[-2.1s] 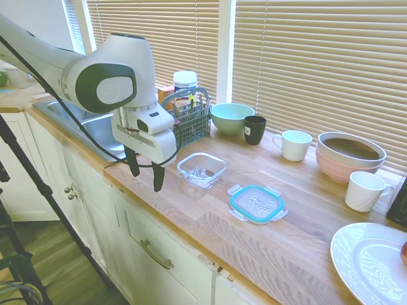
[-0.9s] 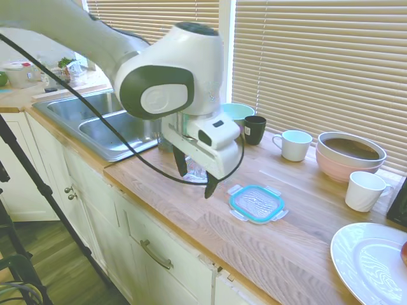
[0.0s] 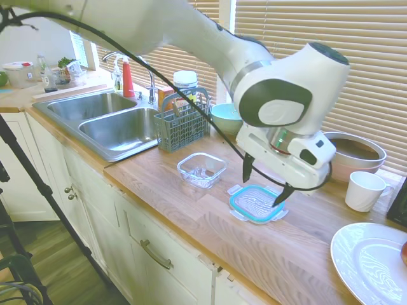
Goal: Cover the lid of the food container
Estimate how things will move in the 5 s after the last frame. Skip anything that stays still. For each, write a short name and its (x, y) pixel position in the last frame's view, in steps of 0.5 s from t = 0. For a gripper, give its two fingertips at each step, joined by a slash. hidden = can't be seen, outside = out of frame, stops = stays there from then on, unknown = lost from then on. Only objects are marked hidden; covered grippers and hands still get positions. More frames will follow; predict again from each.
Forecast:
clear lid with teal rim: (257, 204) (257, 204) (257, 204) (255, 203) (253, 202) (250, 199) (246, 197) (245, 196) (245, 193) (238, 178) (237, 170)
gripper: (272, 199)/(247, 179) (290, 215)/(265, 193) (287, 218)/(263, 196) (283, 214)/(260, 192) (279, 214)/(257, 192) (277, 214)/(259, 194) (270, 210)/(262, 200) (266, 205)/(264, 203) (267, 193)/(267, 193) (255, 170)/(255, 170) (245, 155)/(245, 155)

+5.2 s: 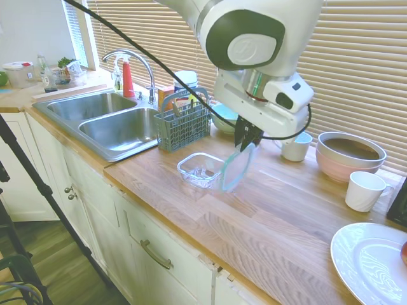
clear lid with teal rim: (237, 167) (229, 160) (221, 153) (216, 151) (212, 154) (209, 153) (209, 151) (208, 152) (207, 155) (206, 157) (206, 159)
gripper: (243, 147)/(243, 147) (229, 132)/(229, 132) (220, 126)/(220, 126) (212, 120)/(212, 120) (205, 128)/(205, 128) (202, 128)/(202, 128) (204, 126)/(204, 126) (206, 125)/(206, 125) (194, 129)/(194, 129) (191, 138)/(191, 138) (192, 145)/(192, 145)

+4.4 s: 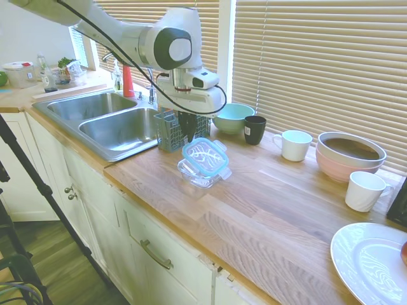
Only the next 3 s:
clear lid with teal rim: (205, 157) (206, 159) (206, 160) (207, 162) (210, 163) (215, 165) (220, 167)
glass food container: (202, 170) (203, 169) (205, 169) (207, 169) (209, 171) (215, 173) (219, 174)
gripper: (191, 138)/(191, 138) (192, 143)/(192, 143) (190, 146)/(190, 146) (192, 148)/(192, 148) (194, 149)/(194, 149) (201, 152)/(197, 150) (209, 150)/(198, 147)

